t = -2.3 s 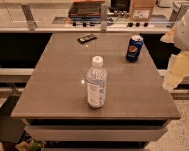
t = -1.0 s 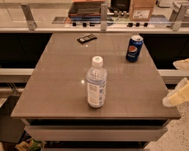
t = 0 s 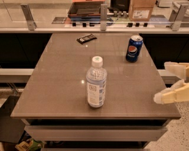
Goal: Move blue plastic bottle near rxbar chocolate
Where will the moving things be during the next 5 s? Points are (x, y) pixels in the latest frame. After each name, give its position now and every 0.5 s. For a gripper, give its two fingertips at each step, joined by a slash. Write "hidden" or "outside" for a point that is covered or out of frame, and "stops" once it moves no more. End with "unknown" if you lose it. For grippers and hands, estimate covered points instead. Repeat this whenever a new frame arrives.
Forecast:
robot gripper: (155, 99)/(165, 65) (152, 100)/(163, 67) (144, 106)/(153, 71) (131, 112)/(141, 72) (118, 115)/(130, 74) (107, 116)/(122, 75) (98, 114)/(115, 74) (91, 111)/(109, 71) (85, 108)/(105, 69) (82, 97)/(98, 74) (83, 89)/(95, 74)

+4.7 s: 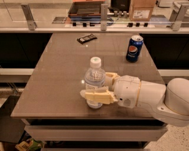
clear plastic bottle with white cap: (95, 84) (97, 82) (100, 76) (107, 71) (118, 67) (118, 65) (112, 59) (112, 48) (114, 43) (115, 37) (111, 35)
robot gripper: (81, 93)/(95, 75) (83, 87)/(96, 73) (87, 79)/(98, 68) (94, 74)/(106, 63) (105, 69)/(118, 59) (105, 67)/(118, 57) (100, 61)/(113, 52) (101, 50)/(114, 42) (103, 44)/(116, 37) (105, 37)/(118, 32) (101, 35)/(114, 31)

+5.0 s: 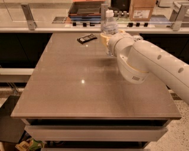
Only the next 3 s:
clear plastic bottle with white cap: (111, 35) (106, 35) (105, 35) (108, 32) (106, 29) (103, 26) (102, 24)
robot gripper: (101, 35)/(114, 31) (97, 34)/(110, 31) (97, 33)/(109, 30) (100, 31)/(113, 28) (98, 29)/(110, 26) (95, 25)/(108, 23) (94, 23)/(107, 22)

